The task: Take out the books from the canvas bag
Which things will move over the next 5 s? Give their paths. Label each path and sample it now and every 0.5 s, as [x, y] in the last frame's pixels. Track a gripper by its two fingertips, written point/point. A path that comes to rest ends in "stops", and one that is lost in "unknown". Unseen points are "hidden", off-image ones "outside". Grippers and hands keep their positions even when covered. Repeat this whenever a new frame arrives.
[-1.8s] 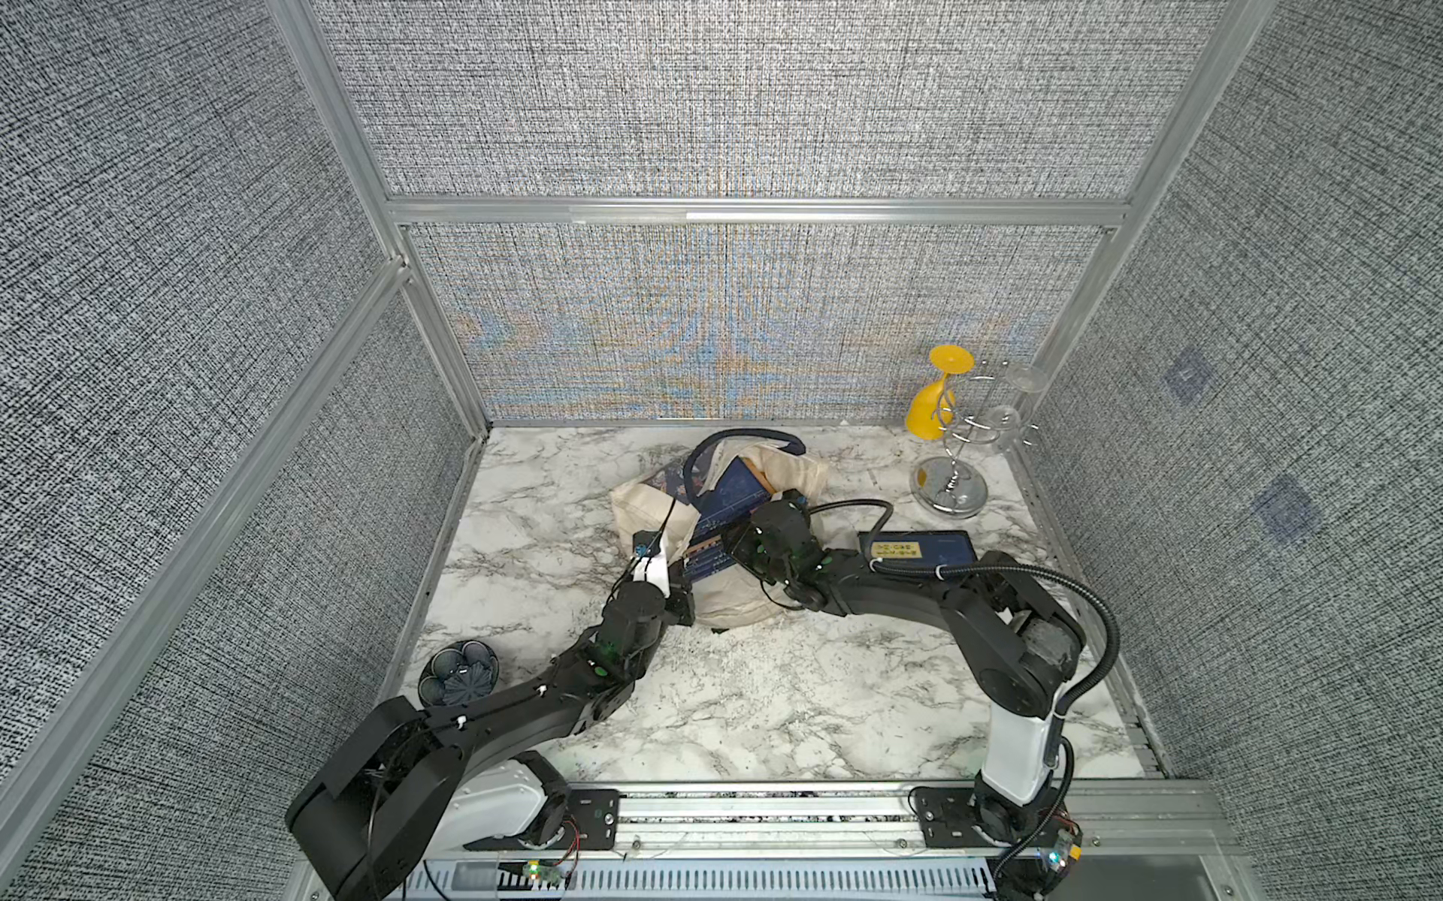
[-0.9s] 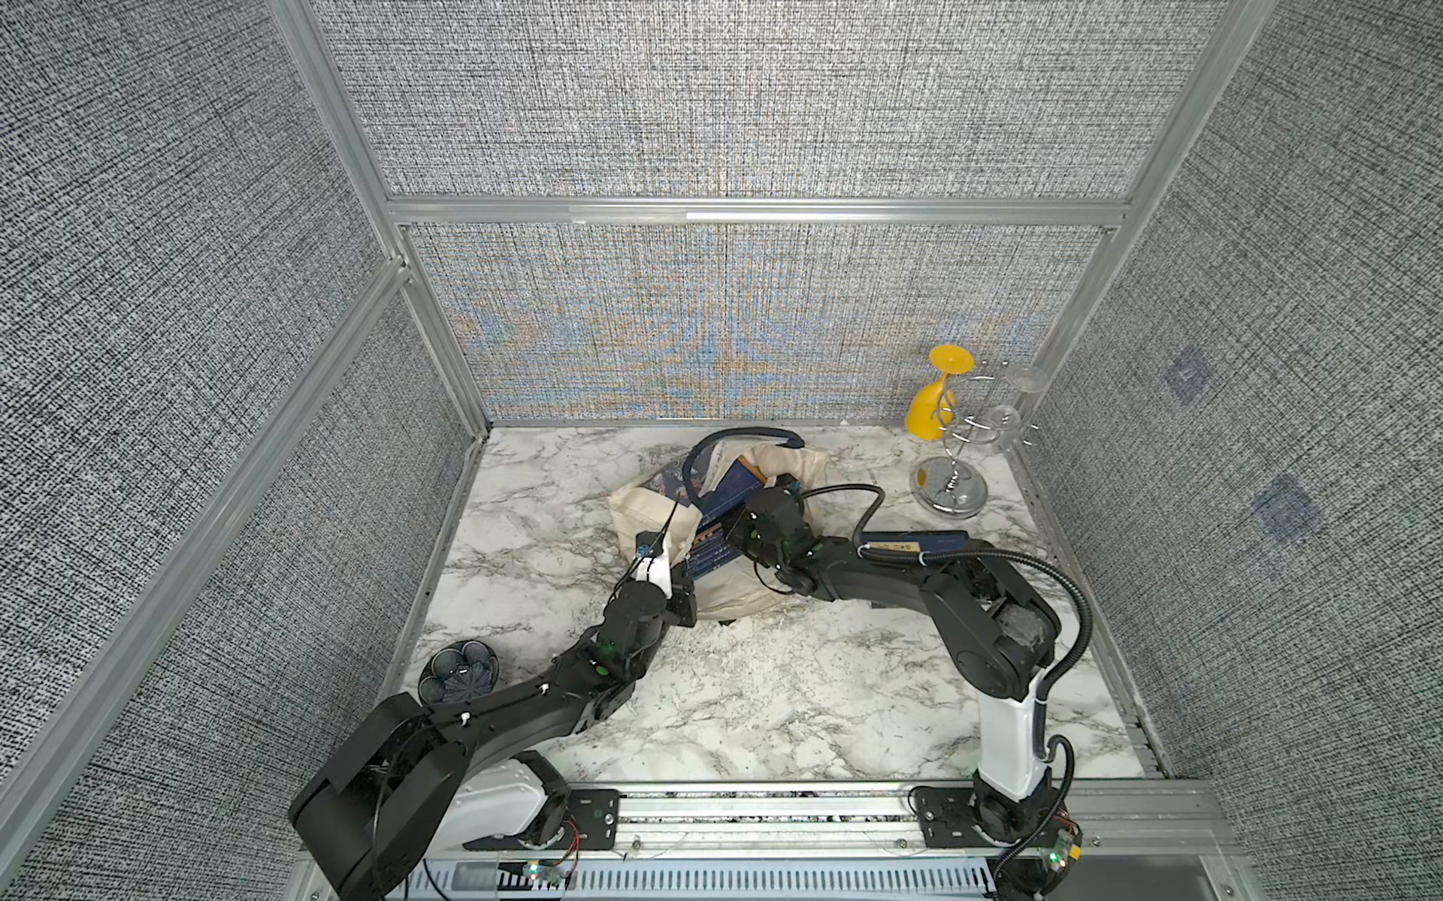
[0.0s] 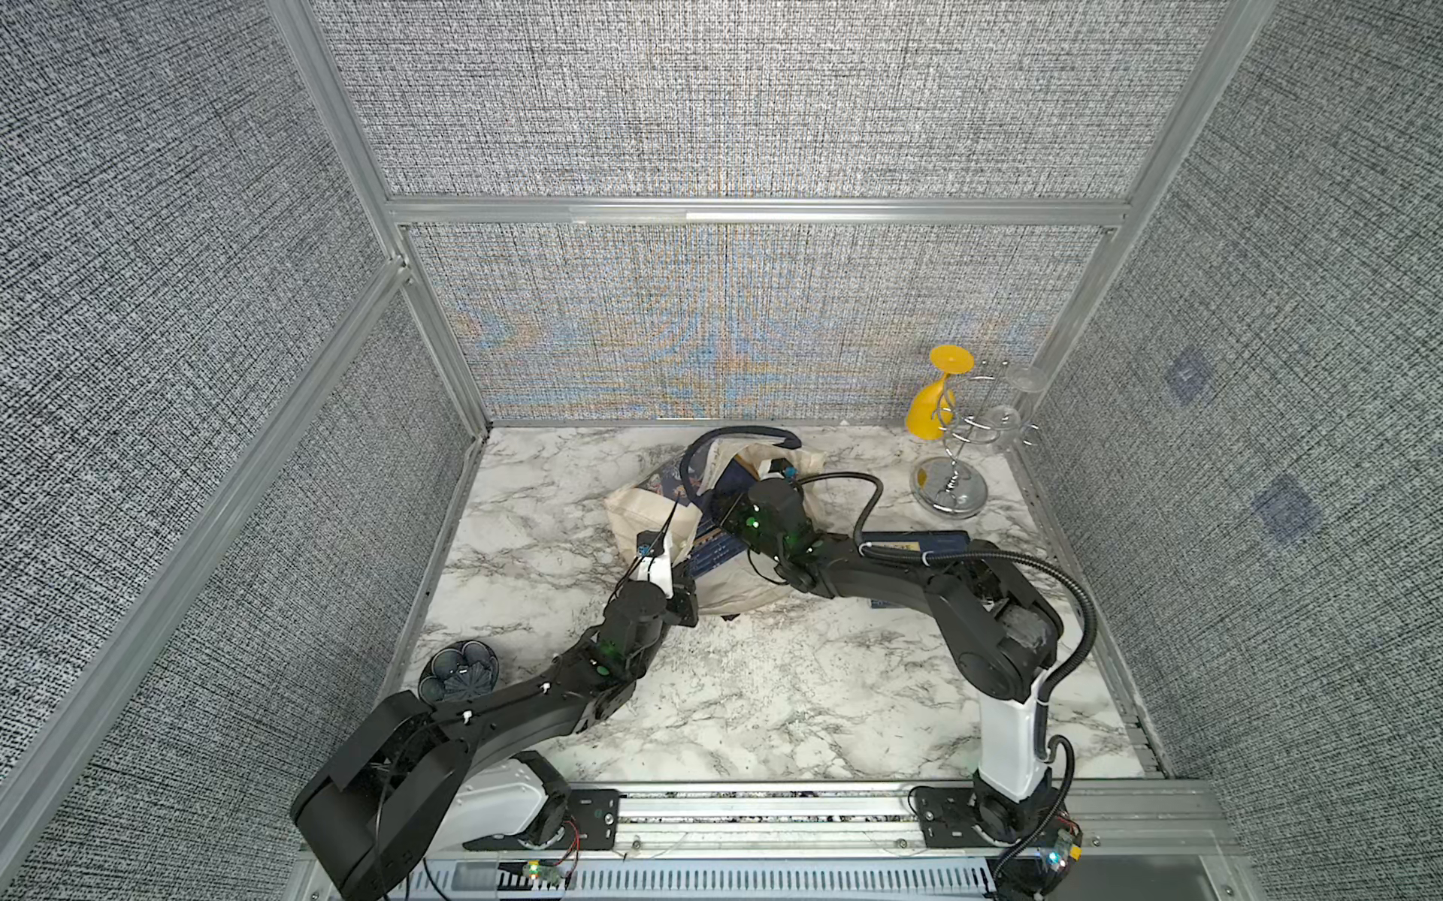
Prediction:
navy book with yellow label: [726, 493] [724, 493] [724, 489] [720, 489] [723, 494] [742, 507] [818, 516] [912, 556] [927, 579] stops
robot's right gripper: [710, 498]/[721, 507] [707, 506]/[721, 517] [703, 496]/[711, 502] [693, 485]/[698, 489] [706, 496]/[708, 497] [742, 515]/[744, 516] [822, 523]/[824, 524] [914, 563]/[916, 565] [924, 589]/[924, 592] [915, 576]/[915, 578] [912, 567]/[920, 597]

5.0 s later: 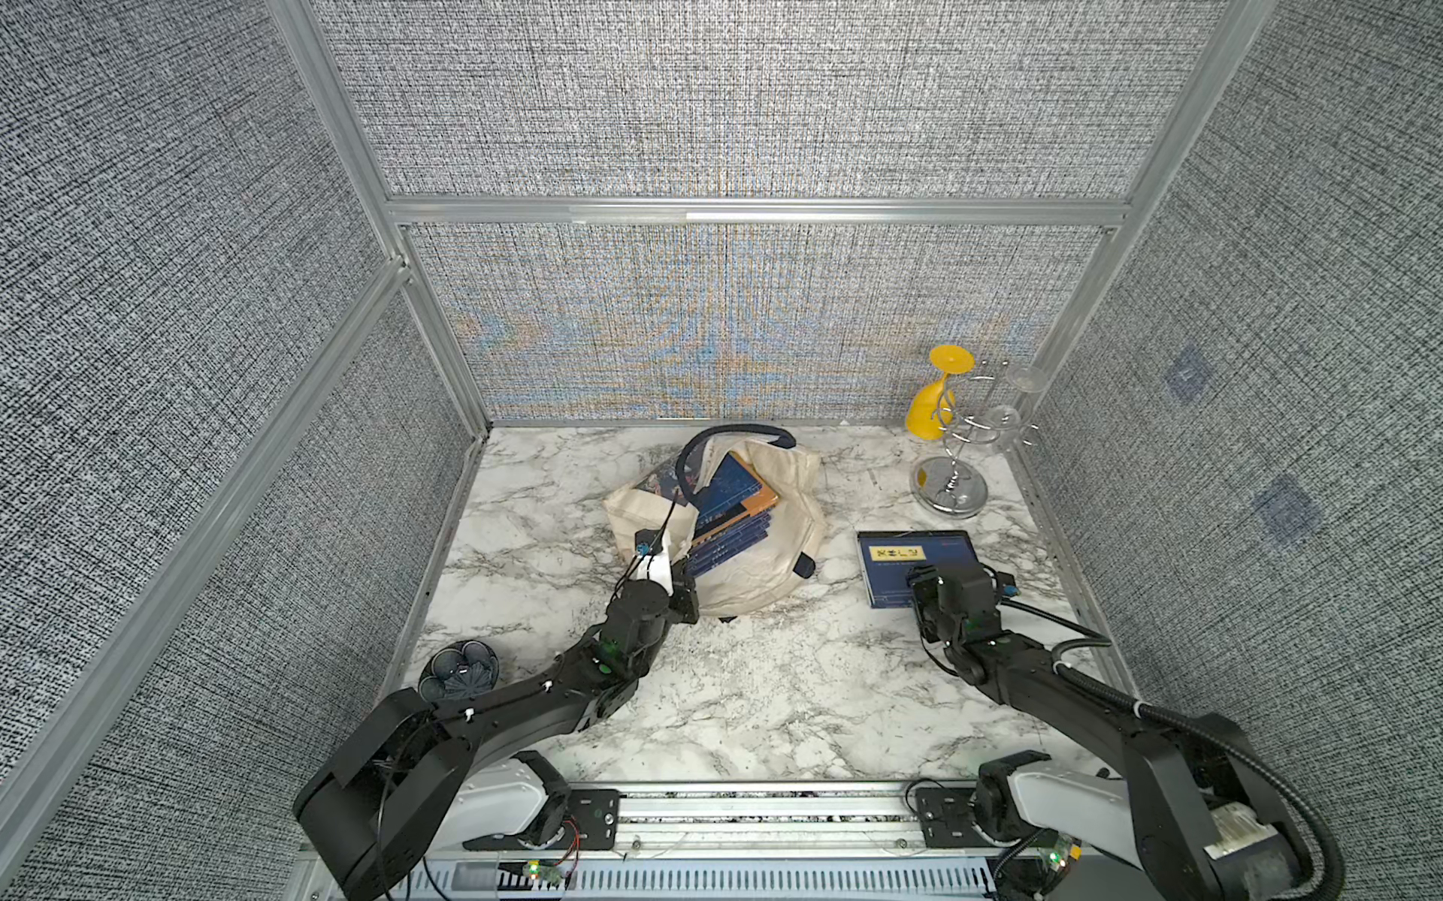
robot's right gripper: [912, 567]/[920, 597] [909, 573]/[925, 610] [855, 553]/[881, 585] [744, 534]/[775, 553] [698, 507]/[722, 524] [703, 504]/[723, 518] [702, 497]/[716, 507] [699, 485]/[708, 492] [696, 485]/[704, 491] [696, 488]/[697, 489] [709, 501]/[711, 503]

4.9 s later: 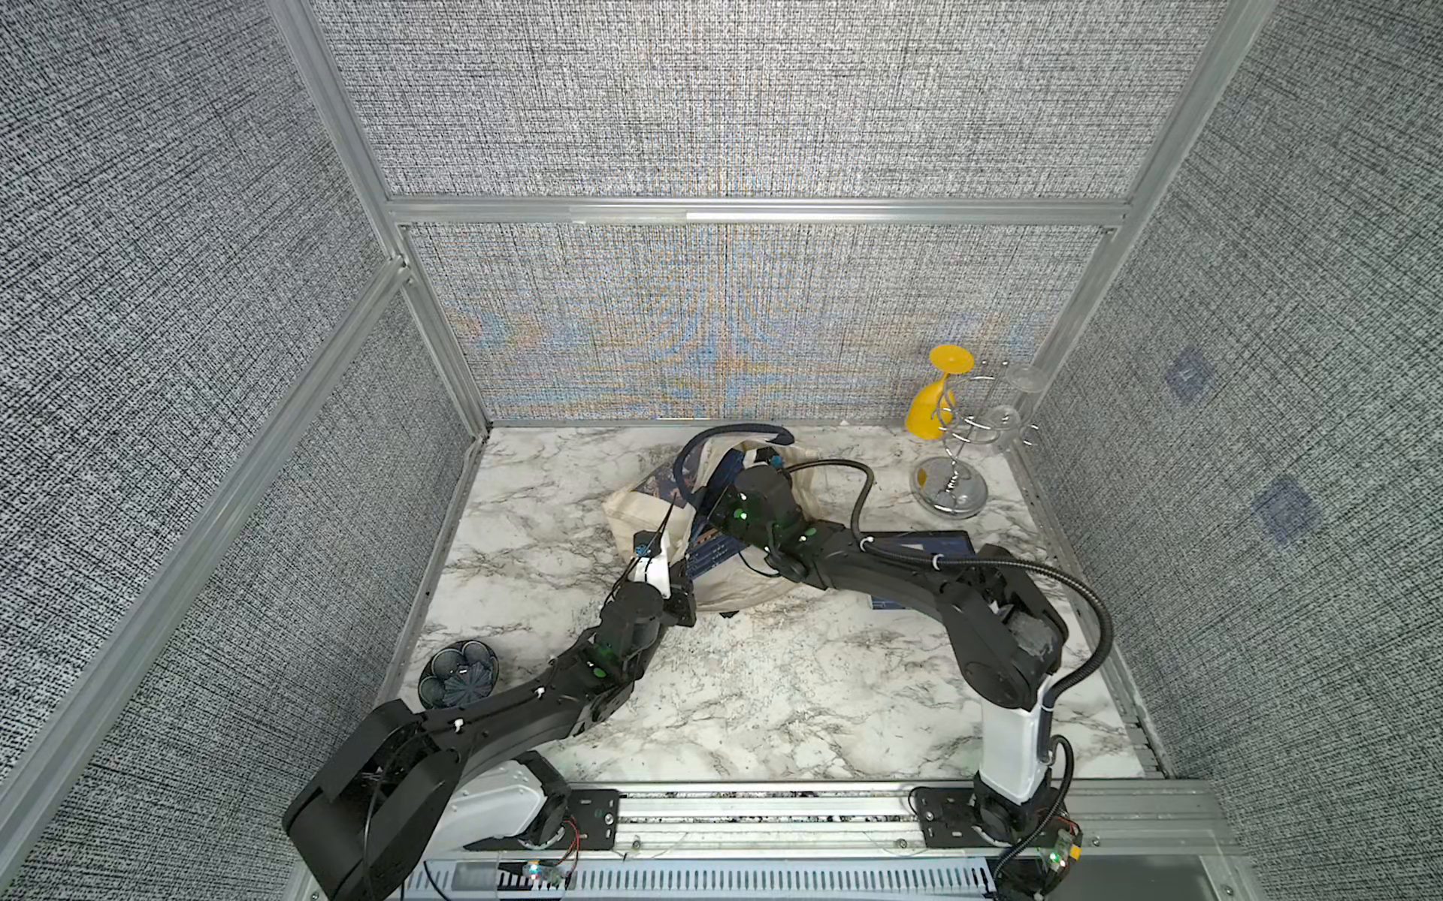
blue book with yellow label: [719, 491] [782, 507] [844, 523] [906, 538] [933, 573] stops
robot's right gripper: [702, 496]/[704, 497] [731, 516]/[733, 517] [792, 534]/[793, 534] [903, 550]/[905, 551] [934, 585]/[935, 587] [926, 598]/[926, 600] [920, 580]/[923, 596] [912, 575]/[926, 612] [887, 558]/[909, 596] [759, 534]/[786, 557] [716, 521]/[740, 542]

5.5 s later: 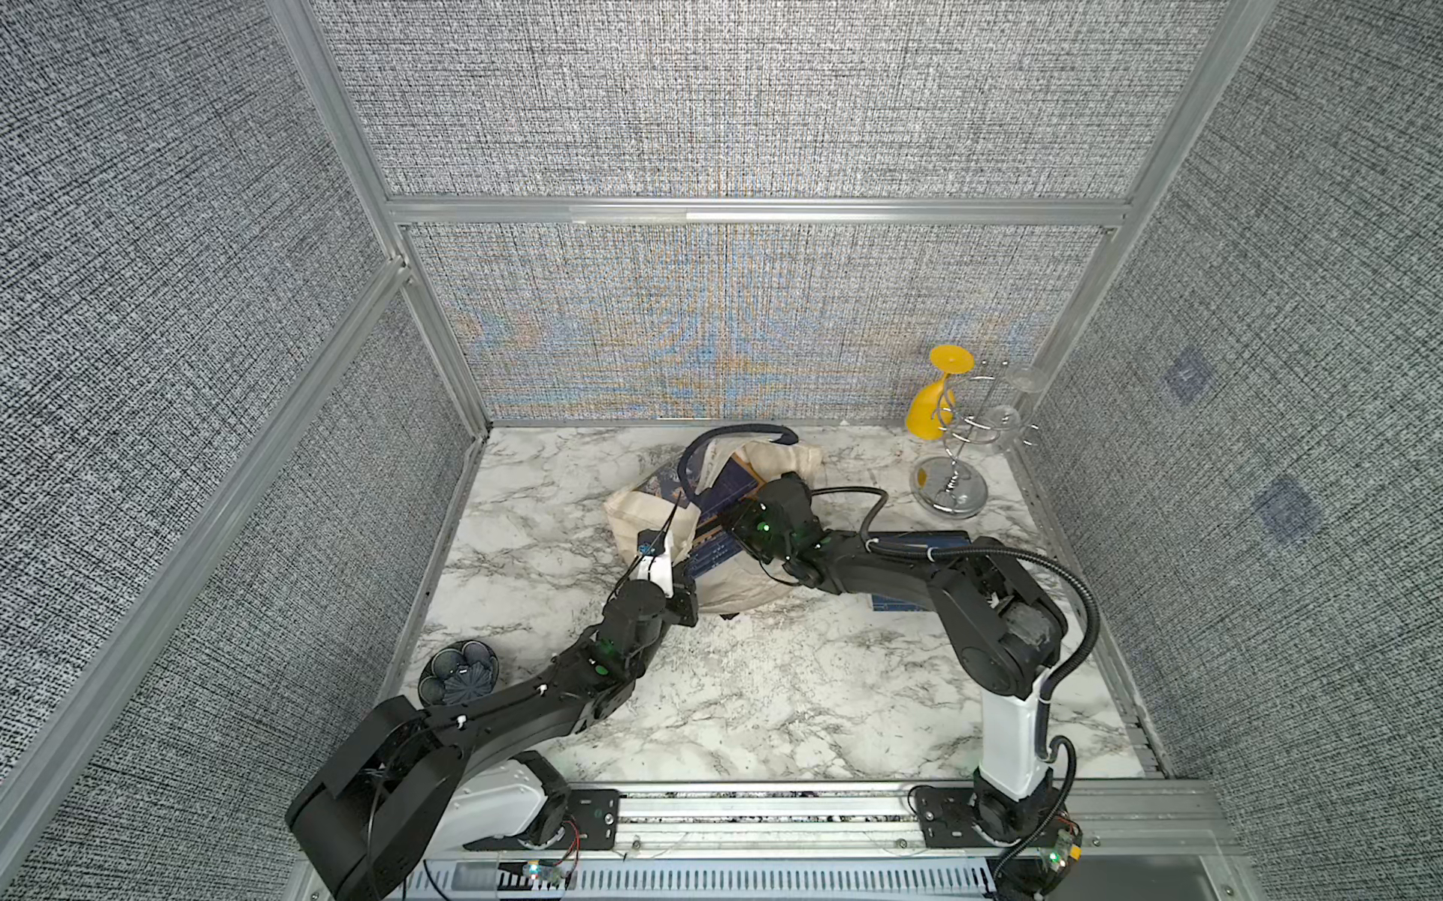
robot's right gripper: [720, 512]/[733, 525] [722, 512]/[733, 523] [722, 507]/[728, 513] [710, 491]/[717, 497] [699, 492]/[704, 496] [721, 502]/[723, 504] [720, 515]/[729, 526] [706, 512]/[714, 520] [713, 508]/[714, 510] [739, 521]/[740, 522] [746, 518]/[747, 519]

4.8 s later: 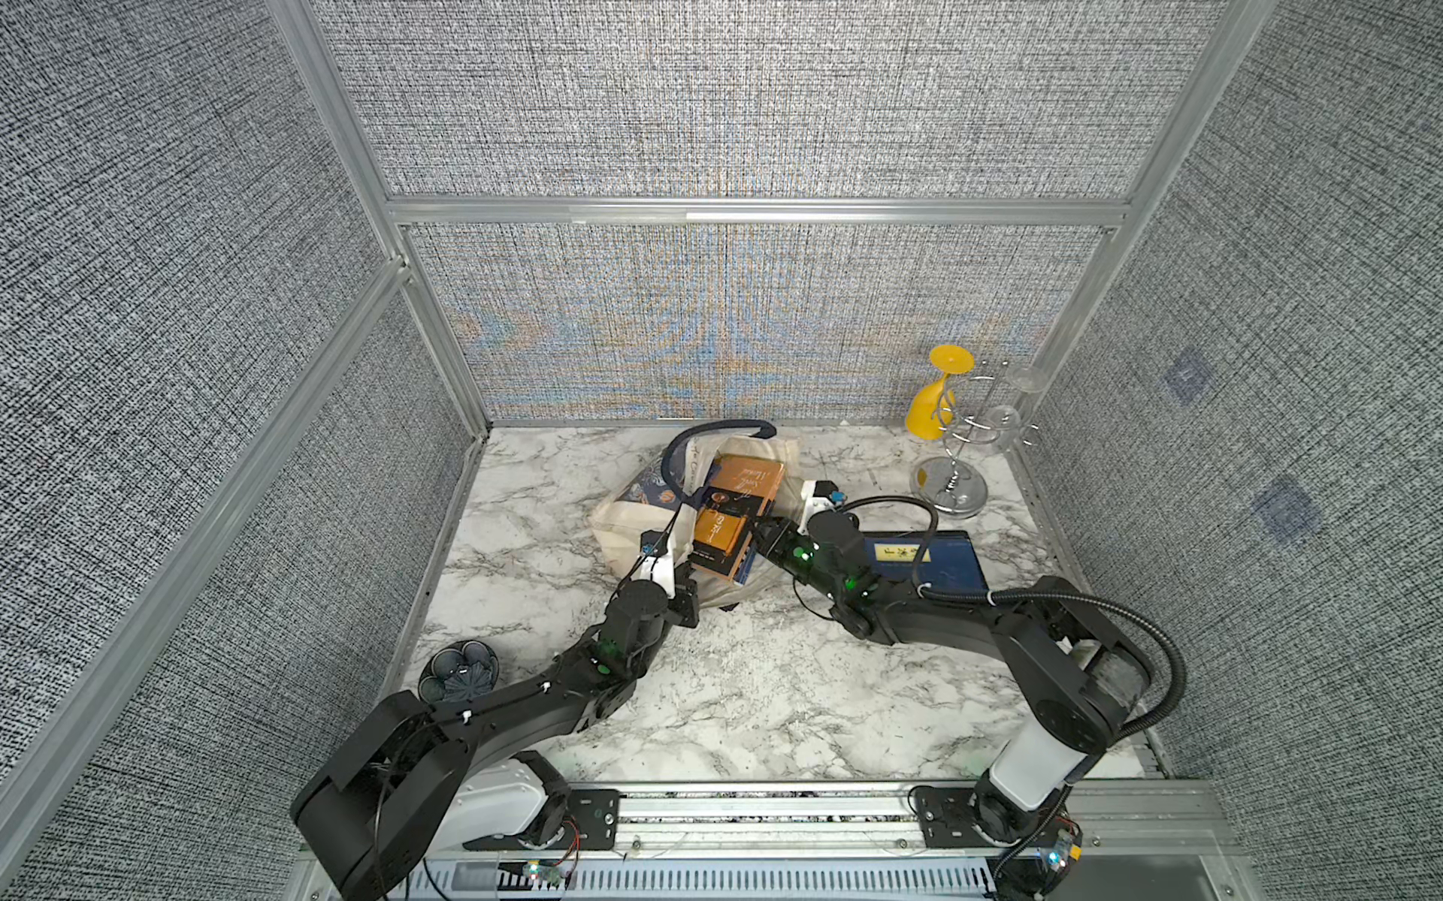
orange and black book: [735, 514] [739, 510] [768, 510] [856, 508] [930, 542] [941, 575] [933, 573] stops
robot's right gripper: [750, 520]/[751, 521] [755, 513]/[757, 514] [795, 517]/[797, 518] [881, 522]/[884, 523] [948, 571]/[950, 574] [948, 606]/[948, 609] [935, 602]/[937, 610] [927, 591]/[932, 609] [913, 575]/[930, 614] [880, 554]/[910, 588] [756, 541]/[791, 557]

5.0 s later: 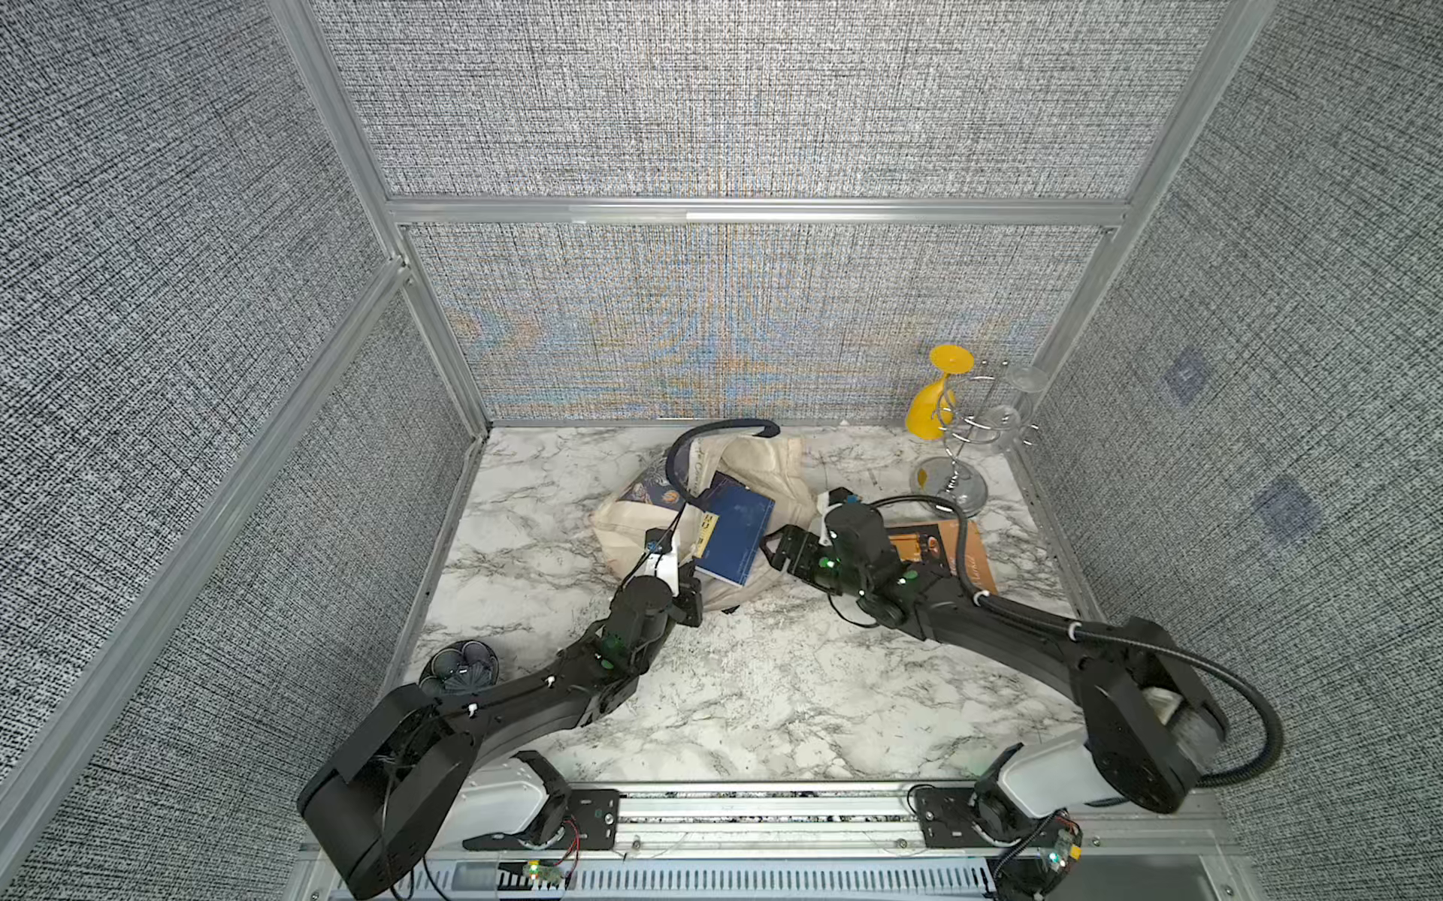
blue book with yellow label: [726, 529] [726, 529] [726, 528] [723, 525] [717, 521] [715, 518] [739, 516] [764, 514] [790, 511] [869, 545] [940, 577]
robot's right gripper: [762, 542]/[796, 559] [734, 543]/[765, 560] [734, 538]/[757, 553] [730, 529]/[743, 536] [723, 523]/[731, 529] [714, 522]/[718, 524] [726, 525]/[726, 525] [755, 529]/[755, 530] [810, 522]/[810, 522] [927, 560]/[928, 561] [948, 599]/[949, 600]

